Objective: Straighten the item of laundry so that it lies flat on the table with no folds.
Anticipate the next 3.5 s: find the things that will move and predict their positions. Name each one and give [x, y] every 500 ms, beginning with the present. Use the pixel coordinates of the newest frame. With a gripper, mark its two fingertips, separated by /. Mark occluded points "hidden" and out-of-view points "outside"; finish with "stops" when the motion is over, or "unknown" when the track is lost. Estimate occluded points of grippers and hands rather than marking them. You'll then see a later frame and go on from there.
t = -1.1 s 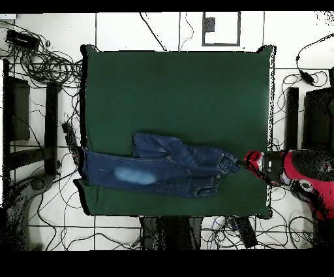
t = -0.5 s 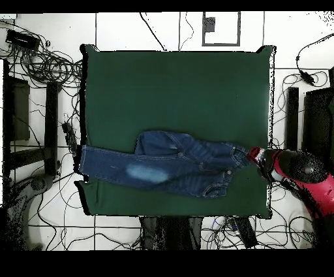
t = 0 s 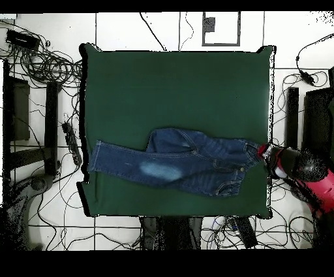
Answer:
blue denim jeans: [181, 163] [193, 161] [200, 159] [204, 158] stops
gripper: [259, 152]/[259, 152] [270, 150]/[270, 150] [283, 147]/[283, 147] [286, 142]/[291, 145] [304, 137]/[314, 143] [316, 128]/[327, 135] [303, 126]/[314, 134] [284, 130]/[294, 139]

